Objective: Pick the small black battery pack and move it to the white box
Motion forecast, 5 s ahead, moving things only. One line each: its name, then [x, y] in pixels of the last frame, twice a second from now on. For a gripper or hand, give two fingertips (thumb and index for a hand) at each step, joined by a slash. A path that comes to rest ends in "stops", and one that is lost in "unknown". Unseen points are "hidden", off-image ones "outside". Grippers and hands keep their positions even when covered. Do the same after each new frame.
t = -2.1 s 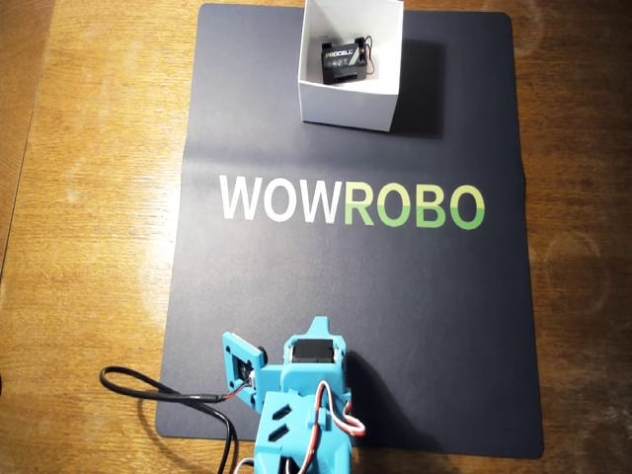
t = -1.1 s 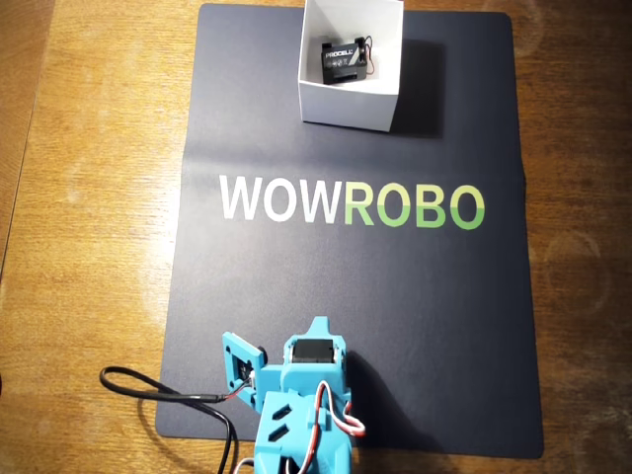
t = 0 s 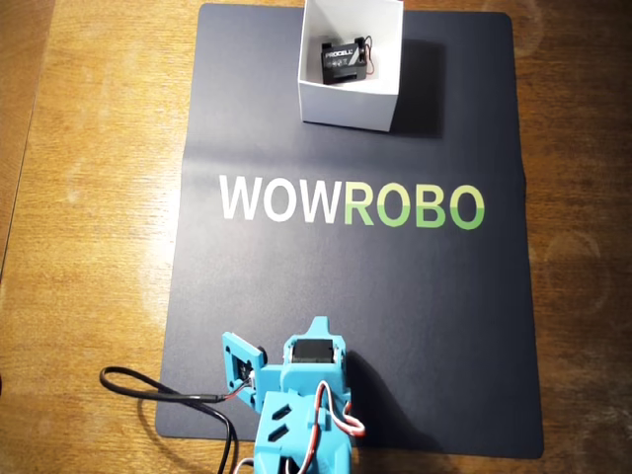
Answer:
small black battery pack: [345, 61] [345, 61] [345, 61] [345, 61] [345, 61] [336, 125] [318, 217] stops
light blue robot gripper: [321, 318]/[319, 334] [321, 318]/[319, 334] [321, 318]/[319, 334] [321, 318]/[319, 334] [321, 318]/[319, 334] [321, 318]/[319, 334] [321, 318]/[319, 334] [321, 318]/[319, 334] [321, 318]/[319, 334] [322, 274]/[321, 290] [324, 220]/[323, 236]
human hand: outside outside outside outside [344, 81]/[340, 40] [334, 143]/[330, 104] [315, 235]/[311, 196] outside outside outside outside

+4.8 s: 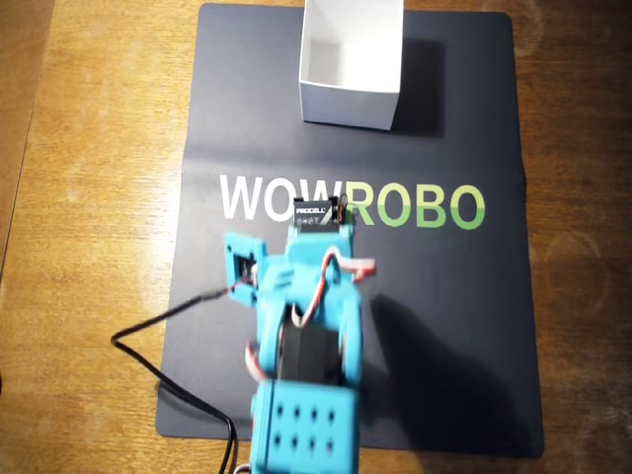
light blue robot gripper: [324, 233]/[322, 249] [325, 199]/[325, 217] [312, 194]/[316, 227] [313, 195]/[317, 235] [313, 197]/[318, 243] [314, 195]/[319, 240] [314, 192]/[320, 237] [313, 188]/[319, 232] [313, 191]/[320, 234] [313, 194]/[320, 236] [313, 197]/[320, 237]

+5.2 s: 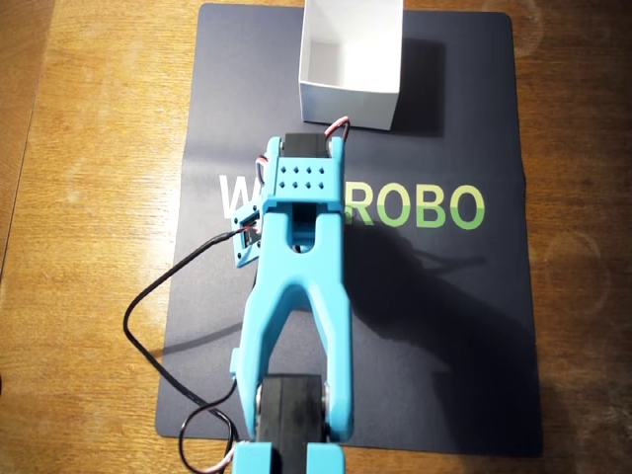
light blue robot gripper: [313, 199]/[320, 237] [313, 194]/[321, 230] [313, 189]/[322, 226] [313, 188]/[322, 230] [312, 187]/[323, 230] [312, 184]/[323, 227] [312, 191]/[323, 231] stops

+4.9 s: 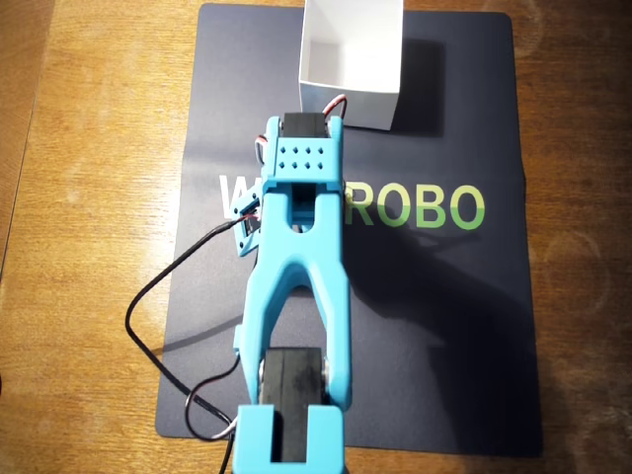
small black battery pack: [319, 207] [319, 204] [318, 194] hidden hidden hidden hidden hidden hidden hidden hidden
light blue robot gripper: [312, 190]/[323, 226] [312, 186]/[323, 223] [311, 168]/[322, 206] [312, 73]/[323, 115] [338, 22]/[346, 66] [350, 31]/[358, 71] [350, 38]/[357, 77] [349, 36]/[357, 80] [349, 28]/[357, 79] stops

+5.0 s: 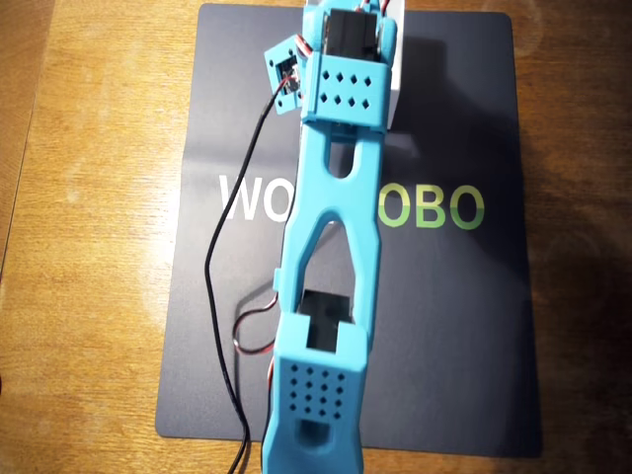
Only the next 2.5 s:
light blue robot gripper: [350, 28]/[358, 82] [314, 9]/[323, 69] [313, 47]/[315, 114] [313, 117]/[312, 184] [314, 195]/[312, 260] [314, 242]/[311, 306]

